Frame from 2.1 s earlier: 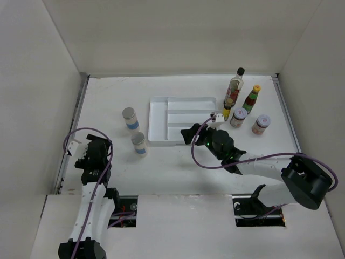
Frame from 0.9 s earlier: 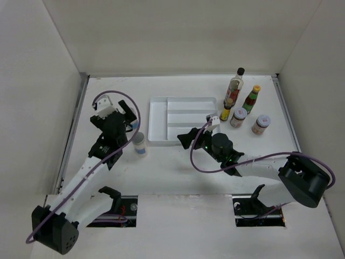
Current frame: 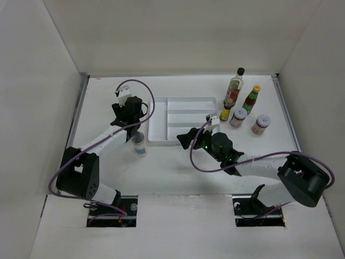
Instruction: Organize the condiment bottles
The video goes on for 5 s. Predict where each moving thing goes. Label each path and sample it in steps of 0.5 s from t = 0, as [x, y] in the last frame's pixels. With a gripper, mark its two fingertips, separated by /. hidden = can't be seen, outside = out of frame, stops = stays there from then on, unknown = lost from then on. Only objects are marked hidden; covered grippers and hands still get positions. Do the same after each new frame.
silver-lidded shaker with blue label: hidden [157, 80] hidden hidden [160, 98] [160, 98] [160, 98] [160, 98] [160, 98] hidden hidden
robot's left gripper: [123, 114]/[135, 110] [128, 84]/[140, 79] [152, 88]/[163, 86] [153, 91]/[164, 89] [144, 90]/[163, 85] [122, 123]/[143, 118] [130, 138]/[148, 136] [131, 117]/[145, 116] [151, 105]/[163, 105] [153, 102]/[165, 101] [143, 105]/[163, 103]
robot's right gripper: [178, 135]/[190, 132] [179, 134]/[192, 132] [181, 132]/[194, 130] [182, 131]/[195, 129] [182, 131]/[195, 129] [182, 131]/[195, 129] [182, 130]/[196, 129] [182, 131]/[196, 129] [182, 131]/[196, 129] [182, 131]/[196, 129] [187, 131]/[191, 130]

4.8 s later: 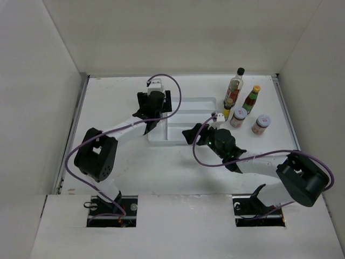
small yellow-label bottle: [227, 110] [227, 110] hidden [227, 110] [227, 110] [227, 110] [188, 92] [180, 99] stops
robot's left gripper: [148, 103]/[167, 102] [125, 116]/[137, 112] [122, 140]/[130, 135] [124, 139]/[134, 132] [125, 140]/[136, 133] [125, 140]/[136, 133] stops
robot's right gripper: [183, 131]/[195, 130] [188, 129]/[189, 128] [206, 97]/[220, 99] [223, 97]/[237, 100] [225, 97]/[235, 99] [227, 99]/[233, 101] [188, 81]/[194, 81] [177, 91]/[183, 91] [186, 79]/[202, 79] [236, 62]/[253, 66] [235, 74]/[242, 76]

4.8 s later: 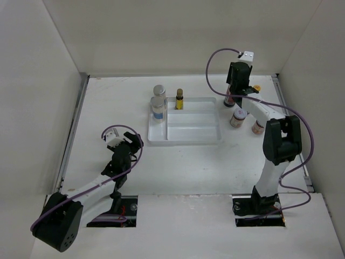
tall clear bottle with black cap: [234, 89] [235, 85] [203, 86] [196, 91] stops
green-label sauce bottle with yellow cap: [251, 100] [251, 100] [251, 100] [251, 100] [251, 100] hidden [251, 100] [245, 96] [228, 94] [213, 95] [210, 96]
robot's right gripper: [234, 75]/[243, 76] [234, 70]/[241, 71] [203, 67]/[210, 67] [194, 78]/[201, 78] [201, 74]/[218, 76] [251, 75]/[266, 83] [255, 86]/[263, 90] [253, 85]/[260, 88] [225, 79]/[232, 81] [216, 78]/[222, 80] [210, 81]/[219, 83]

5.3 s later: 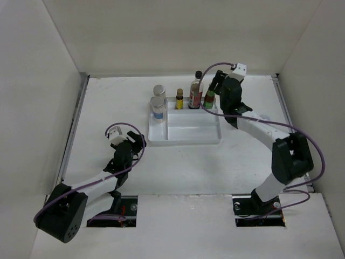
short jar with white lid: hidden [238, 118] [238, 118] hidden hidden [178, 113] stops
short jar with white lid: [261, 125] [261, 125] [261, 125] [261, 125] [261, 125] [261, 125] hidden hidden hidden hidden [212, 108]
robot's right gripper: [215, 78]/[227, 82] [236, 101]/[252, 109] [234, 111]/[245, 116] [216, 107]/[229, 109] [172, 108]/[184, 107] [171, 111]/[184, 110] [205, 89]/[223, 93] [265, 113]/[281, 125] [256, 114]/[269, 123] [236, 104]/[248, 109] [208, 100]/[220, 103]

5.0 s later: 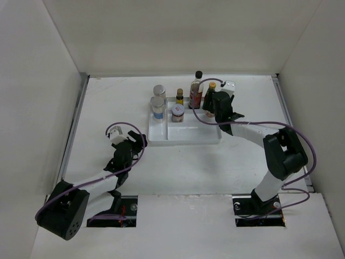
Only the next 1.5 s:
robot's left gripper: [133, 141]/[144, 135] [133, 141]/[144, 135] [128, 141]/[143, 132] [119, 139]/[134, 128]
robot's right gripper: [208, 101]/[220, 103] [208, 108]/[219, 110] [209, 102]/[226, 106] [234, 119]/[246, 130]

